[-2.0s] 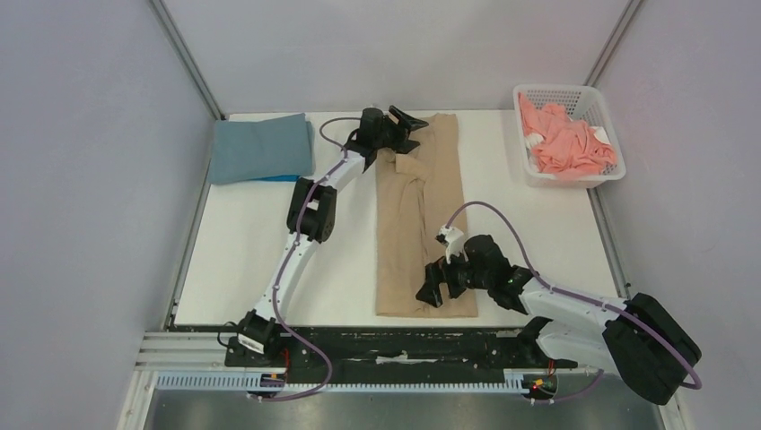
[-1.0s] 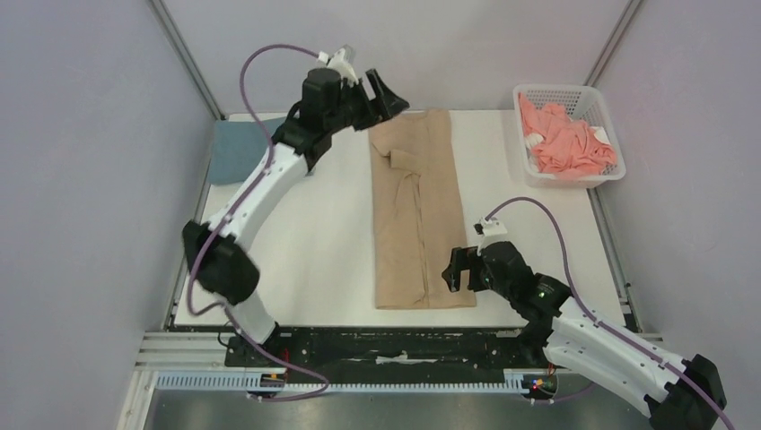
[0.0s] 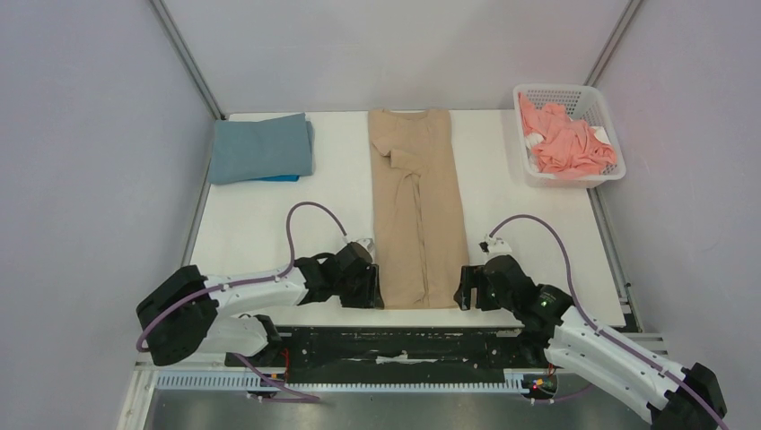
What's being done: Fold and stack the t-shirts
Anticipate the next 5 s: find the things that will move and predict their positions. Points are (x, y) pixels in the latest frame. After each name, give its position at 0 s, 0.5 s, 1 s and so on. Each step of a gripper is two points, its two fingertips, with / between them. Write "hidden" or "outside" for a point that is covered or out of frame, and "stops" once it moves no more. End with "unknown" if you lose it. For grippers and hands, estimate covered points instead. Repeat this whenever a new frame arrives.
tan t-shirt: (417, 211) (417, 213) (417, 214) (416, 202) (414, 182) (414, 175) (414, 173) (414, 173) (414, 173) (414, 173) (414, 186)
robot's left gripper: (369, 305)/(383, 305) (383, 308)/(383, 308) (381, 313)/(381, 313) (397, 266)/(397, 266) (385, 204)/(385, 204) (381, 181)/(381, 181) (373, 177)/(381, 175) (356, 200)/(377, 194) (364, 232)/(376, 227) (376, 230)/(376, 230) (377, 242)/(377, 242)
robot's right gripper: (455, 297)/(481, 294) (461, 300)/(469, 299) (453, 309)/(454, 309) (449, 274)/(449, 274) (456, 211)/(457, 211) (450, 181)/(451, 181) (446, 173)/(462, 175) (450, 192)/(481, 193) (450, 227)/(474, 229) (449, 231)/(460, 232) (456, 248)/(457, 248)

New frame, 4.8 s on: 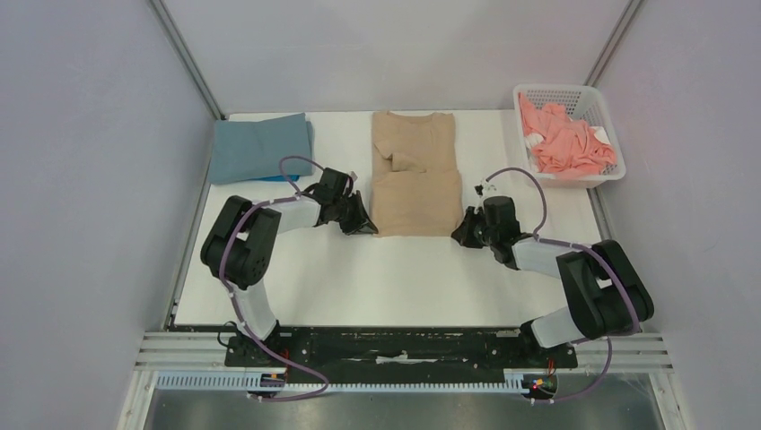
tan t-shirt: (416, 175) (411, 209) (408, 225) (404, 204) (406, 188) (405, 177) (403, 169) (403, 169) (403, 195) (398, 242) (393, 236)
robot's left gripper: (376, 231)/(376, 231) (380, 287)/(380, 287) (372, 290)/(372, 290) (372, 228)/(372, 228) (364, 179)/(364, 179) (366, 146)/(366, 146) (359, 152)/(373, 142) (363, 153)/(380, 141) (379, 196)/(396, 184) (370, 250)/(391, 242) (359, 219)/(379, 207)
robot's right gripper: (454, 234)/(455, 234) (452, 286)/(452, 286) (458, 288)/(458, 288) (447, 225)/(447, 225) (454, 176)/(455, 176) (445, 151)/(445, 151) (427, 147)/(441, 151) (418, 144)/(441, 146) (410, 204)/(432, 205) (422, 256)/(446, 250) (400, 208)/(424, 206)

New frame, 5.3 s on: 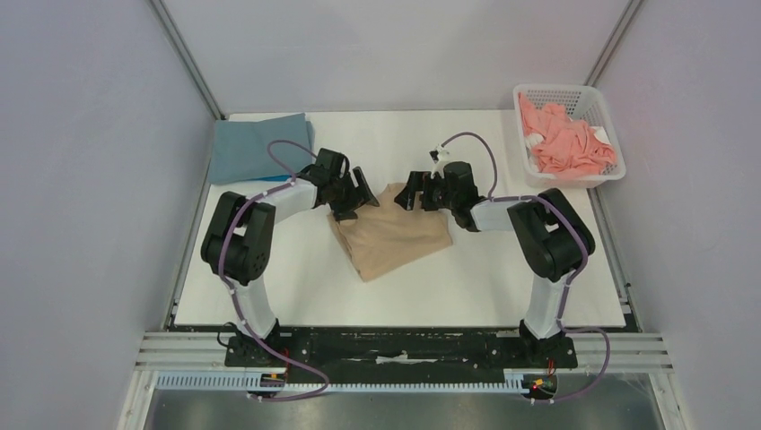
tan t-shirt: (390, 232) (388, 230) (394, 227) (408, 222) (377, 195) (336, 161) (311, 141) (298, 129) (285, 131) (275, 137) (274, 139)
robot's left gripper: (356, 215)/(376, 203) (311, 210)/(337, 197) (329, 255)/(351, 242) (365, 233)/(365, 233) (340, 180)/(340, 180) (306, 135)/(306, 135) (281, 105)/(281, 105) (277, 95)/(277, 95) (252, 106)/(252, 106) (235, 125)/(236, 125) (224, 119)/(250, 117)
robot's right gripper: (398, 198)/(421, 196) (442, 179)/(473, 179) (456, 226)/(484, 226) (467, 229)/(497, 233) (479, 229)/(511, 237) (485, 231)/(517, 240) stops

